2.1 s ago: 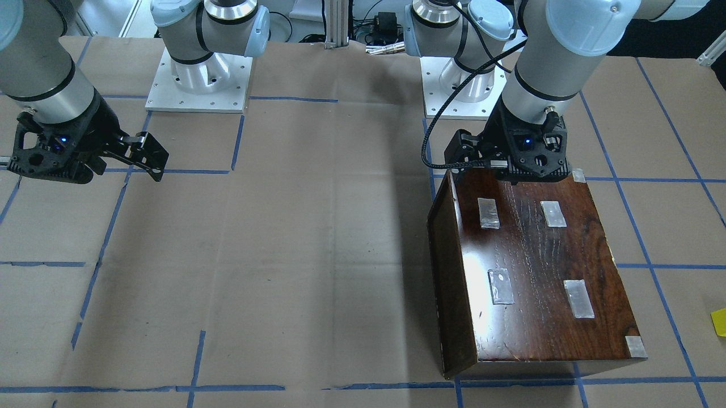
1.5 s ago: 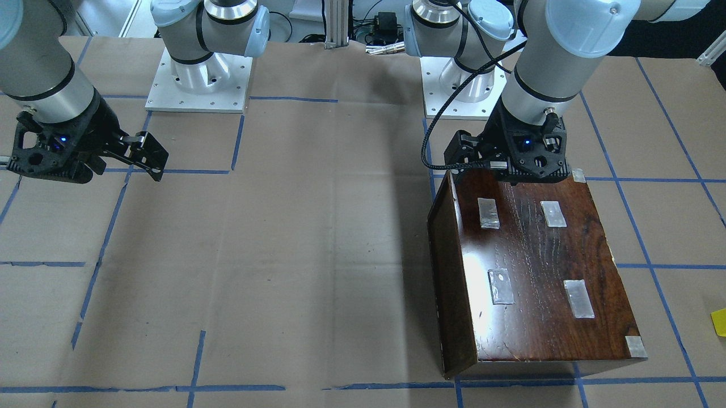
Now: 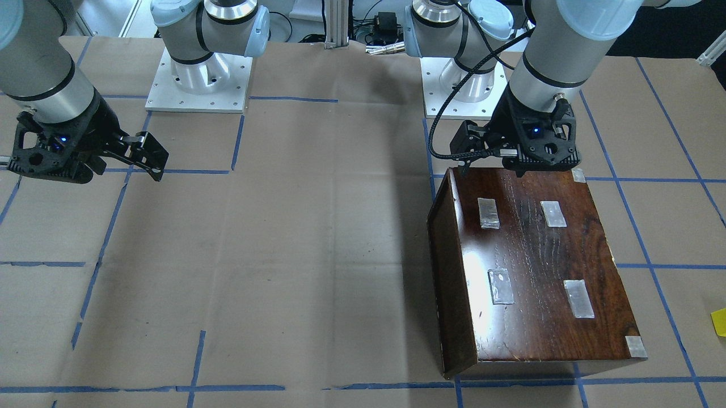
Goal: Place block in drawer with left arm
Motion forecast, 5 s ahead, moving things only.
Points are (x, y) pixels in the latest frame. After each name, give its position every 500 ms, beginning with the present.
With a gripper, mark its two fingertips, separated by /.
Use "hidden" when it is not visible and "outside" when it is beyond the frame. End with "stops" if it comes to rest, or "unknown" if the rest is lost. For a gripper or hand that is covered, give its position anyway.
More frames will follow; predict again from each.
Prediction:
robot's left gripper: (514, 175)/(462, 174) (592, 184)/(543, 186) (664, 203)/(619, 206) (696, 246)/(652, 245) (675, 265)/(639, 262) (658, 264)/(624, 260) (647, 266)/(615, 261) (637, 267)/(606, 262) (631, 266)/(601, 261) (622, 261)/(594, 256) (622, 262)/(594, 258)

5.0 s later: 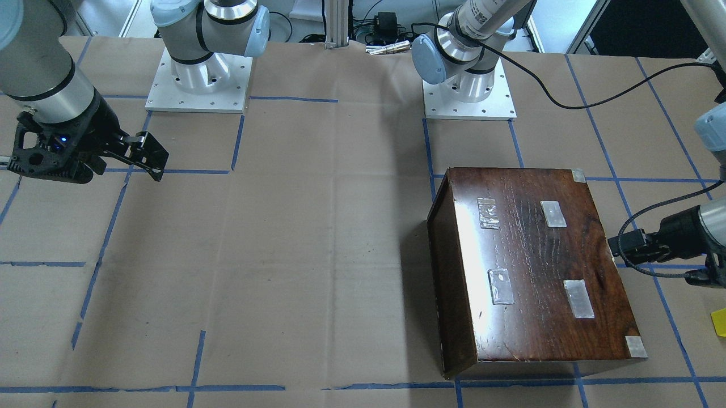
light wooden drawer: hidden hidden (558, 272) (568, 272) (585, 272) (603, 272) (613, 272) (624, 272) stops
robot's left gripper: (622, 262)/(594, 257) (625, 262)/(596, 258) (631, 262)/(602, 258) (647, 258)/(618, 255) (665, 256)/(635, 255) (683, 257)/(653, 256) (701, 259)/(669, 256) (716, 259)/(683, 256) (723, 259)/(690, 256) outside/(721, 275) outside

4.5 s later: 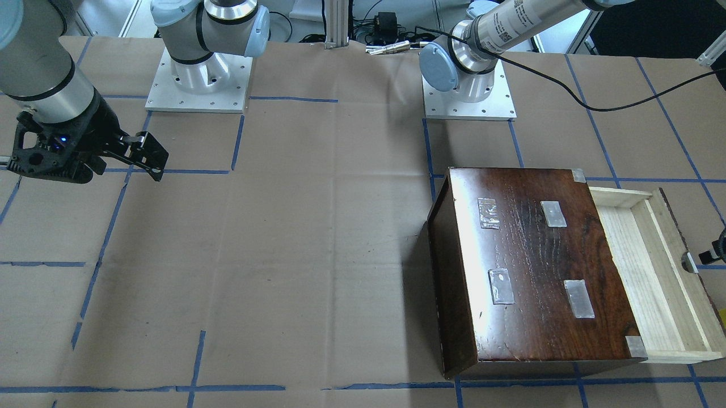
yellow block: (724, 322) hidden hidden hidden hidden (725, 315) (725, 266) (709, 237) (676, 239) (657, 246) (639, 254)
robot's left gripper: outside/(724, 279) outside outside outside/(719, 326) outside/(712, 328) outside/(725, 325) outside (710, 247)/(685, 242) (651, 257)/(627, 253) (634, 259)/(612, 256) (633, 264)/(611, 261)

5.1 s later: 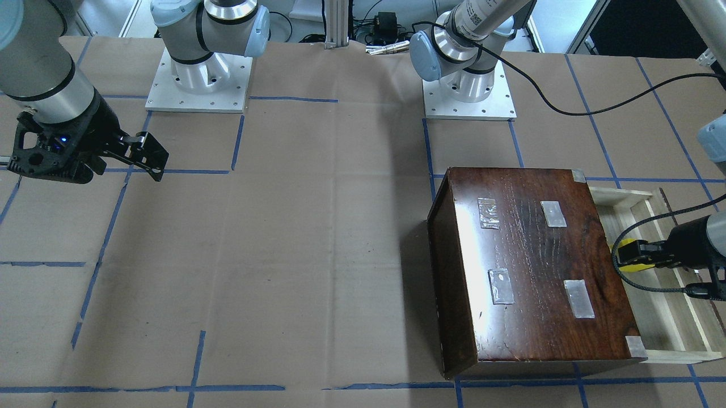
robot's left gripper: (633, 265)/(611, 263) (633, 267)/(611, 265) (637, 268)/(611, 265) (650, 265)/(620, 262) (683, 248)/(638, 244) (622, 215)/(571, 216) (529, 198)/(476, 199) (510, 183)/(458, 184) stops

